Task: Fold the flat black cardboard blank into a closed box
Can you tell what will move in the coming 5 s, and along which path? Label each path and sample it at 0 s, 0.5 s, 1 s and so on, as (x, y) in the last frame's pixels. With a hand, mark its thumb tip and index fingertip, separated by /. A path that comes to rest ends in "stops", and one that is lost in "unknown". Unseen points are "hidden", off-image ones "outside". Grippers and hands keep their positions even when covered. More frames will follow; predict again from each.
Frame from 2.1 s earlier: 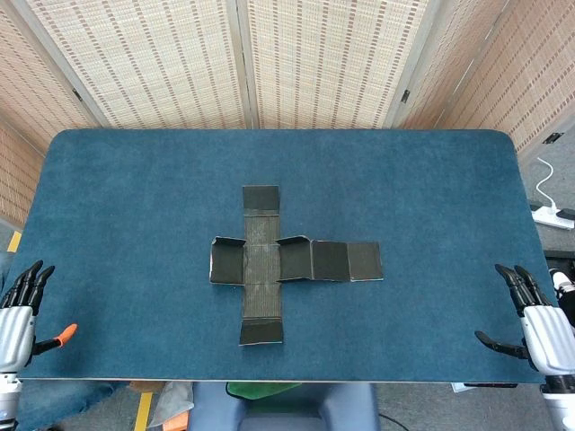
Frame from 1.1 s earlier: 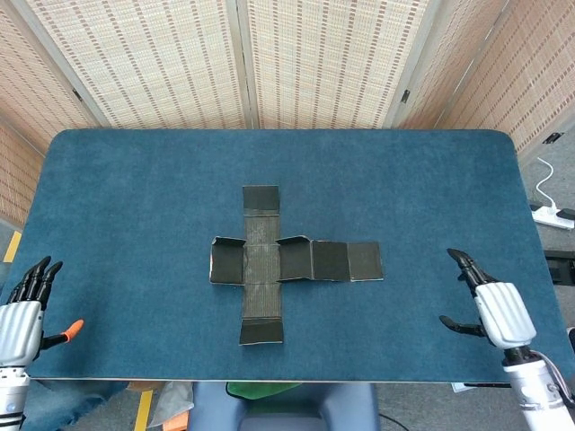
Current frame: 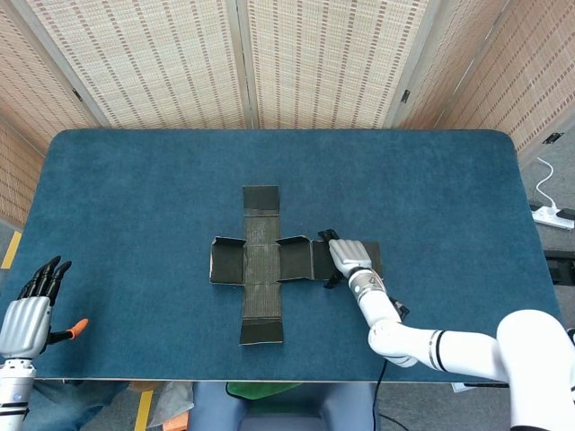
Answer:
black cardboard box: (280, 263) (280, 263) (276, 266) (275, 270) (276, 271) (276, 275) (271, 272) (267, 273) (264, 275) (260, 275) (242, 262)
left robot hand: (87, 320)/(71, 262) (86, 321)/(70, 262) (107, 299)/(98, 249) (162, 278)/(167, 228) (202, 280)/(210, 231) (230, 295)/(239, 239) (237, 298)/(244, 243) (243, 308)/(248, 255) (249, 313)/(246, 267) (246, 310)/(241, 269) (228, 295)/(221, 259)
right robot hand: (324, 286)/(319, 233) (327, 283)/(322, 232) (320, 282)/(313, 238) (318, 284)/(309, 237) (319, 285)/(309, 238) (314, 282)/(299, 237) (291, 275)/(272, 238) (275, 277)/(252, 246) (266, 277)/(239, 249) (269, 278)/(238, 247) (300, 277)/(278, 236)

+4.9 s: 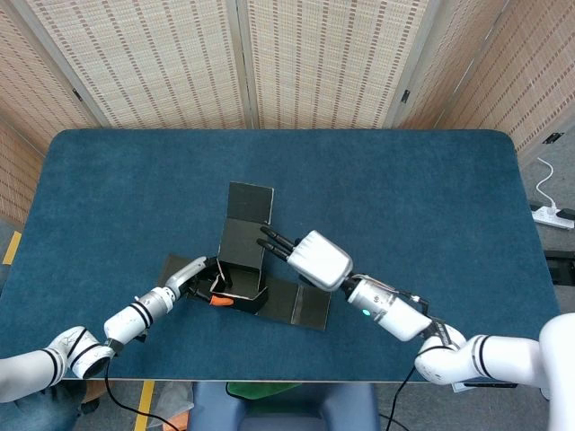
black cardboard box: (247, 269) (224, 233) (217, 229) (229, 244) (226, 250) (228, 253) (229, 259) (234, 265) (235, 266) (238, 267) (240, 267)
left robot hand: (233, 302)/(226, 263) (208, 268)/(199, 241) (201, 259)/(195, 235) (216, 284)/(208, 253) (223, 292)/(214, 256) (227, 296)/(218, 259) (228, 305)/(222, 262) (230, 312)/(228, 268) (232, 313)/(229, 268) (234, 313)/(232, 267) (235, 313)/(234, 264)
right robot hand: (284, 278)/(258, 242) (363, 272)/(357, 215) (332, 276)/(326, 215) (286, 263)/(264, 201) (270, 271)/(242, 224) (261, 277)/(228, 243) (255, 294)/(229, 268) (251, 305)/(230, 285) (251, 307)/(235, 290) (249, 310)/(234, 293) (246, 311)/(231, 296)

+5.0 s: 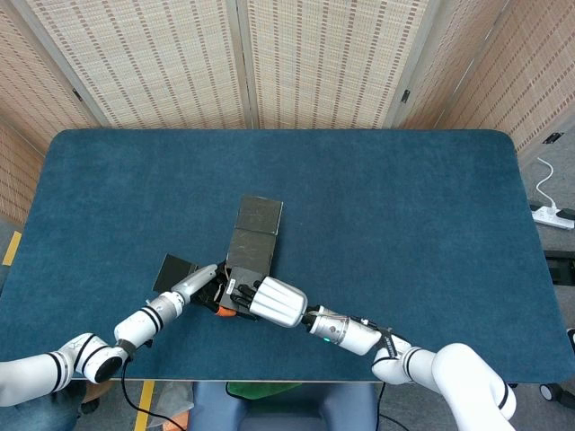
black cardboard box: (240, 267) (246, 267) (246, 266) (247, 266) (247, 267) (247, 268) (249, 270) (249, 271) (249, 271) (250, 269) (252, 266)
right robot hand: (246, 311)/(231, 296) (251, 319)/(234, 302) (254, 314)/(237, 294) (256, 315)/(240, 296) (258, 317)/(247, 300) (259, 318)/(251, 303) (261, 319)/(253, 303) (263, 318)/(253, 303) (267, 315)/(251, 299) (277, 306)/(243, 283) (292, 302)/(268, 267)

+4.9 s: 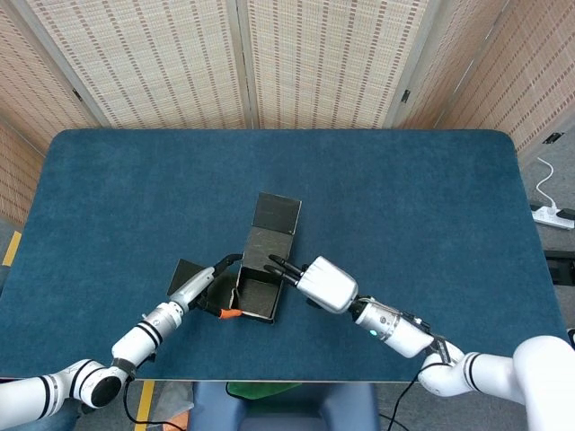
black cardboard box: (252, 266) (252, 266) (252, 265) (248, 258) (242, 254) (240, 240) (238, 227) (242, 234) (253, 238) (253, 247) (251, 252)
left robot hand: (241, 312)/(243, 256) (231, 309)/(228, 249) (223, 309)/(220, 247) (219, 310)/(218, 247) (216, 310)/(215, 247) (202, 303)/(203, 250) (201, 319)/(204, 288) (219, 336)/(233, 298) (204, 300)/(212, 267) (217, 295)/(225, 259) (229, 303)/(242, 272)
right robot hand: (292, 297)/(264, 267) (291, 320)/(282, 268) (279, 325)/(287, 268) (274, 314)/(284, 258) (266, 307)/(278, 253) (256, 292)/(273, 244) (248, 281)/(272, 234) (257, 289)/(282, 237) (264, 300)/(287, 248) (262, 311)/(280, 255) (261, 314)/(275, 260)

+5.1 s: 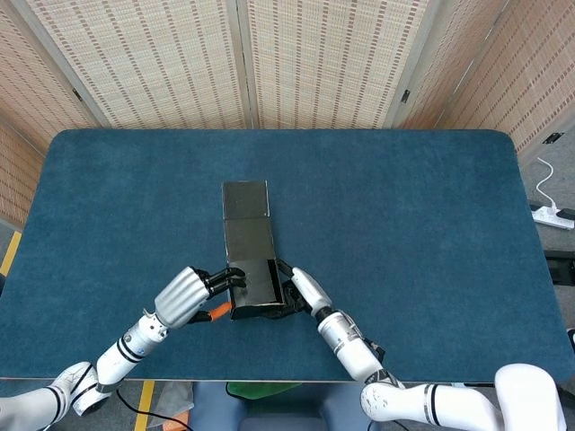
black cardboard box: (251, 252) (251, 257) (251, 260) (247, 266) (245, 269) (246, 263) (249, 250) (249, 250) (253, 252) stops
left robot hand: (231, 304)/(244, 274) (234, 309)/(249, 283) (234, 315)/(243, 292) (231, 317)/(243, 295) (231, 319)/(242, 300) (229, 319)/(243, 295) (222, 312)/(239, 279) (213, 313)/(226, 262) (212, 317)/(220, 259) (229, 310)/(229, 255) (241, 307)/(233, 257)
right robot hand: (261, 314)/(274, 260) (264, 316)/(273, 263) (265, 319)/(271, 266) (265, 325)/(270, 272) (266, 328)/(269, 274) (265, 324)/(269, 269) (260, 312)/(270, 257) (262, 318)/(273, 260) (284, 320)/(288, 260) (303, 301)/(310, 230) (313, 292)/(321, 228)

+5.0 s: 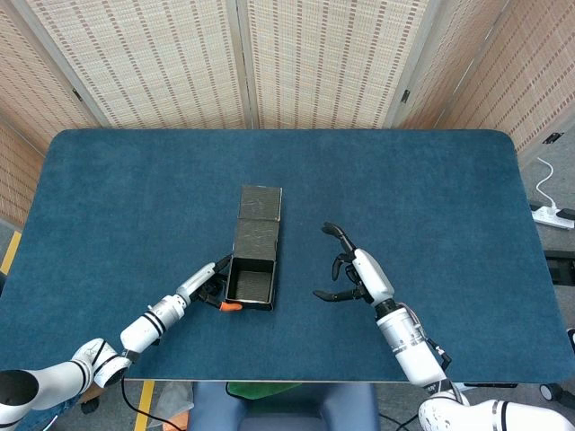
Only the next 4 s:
black cardboard box: (254, 249) (253, 251) (254, 267) (240, 303) (237, 301) (237, 300) (242, 294) stops
left robot hand: (242, 307)/(234, 257) (239, 312)/(231, 261) (236, 323)/(234, 268) (221, 315)/(236, 262) (217, 316)/(229, 258) (202, 313)/(209, 255) (181, 303)/(183, 246) (176, 300)/(177, 242) (172, 299)/(174, 242)
right robot hand: (314, 292)/(322, 228) (309, 267)/(318, 221) (263, 255)/(270, 213) (229, 285)/(227, 247) (240, 299)/(228, 245) (244, 308)/(227, 249) (253, 310)/(229, 261) (253, 306)/(232, 275) (251, 309)/(227, 272)

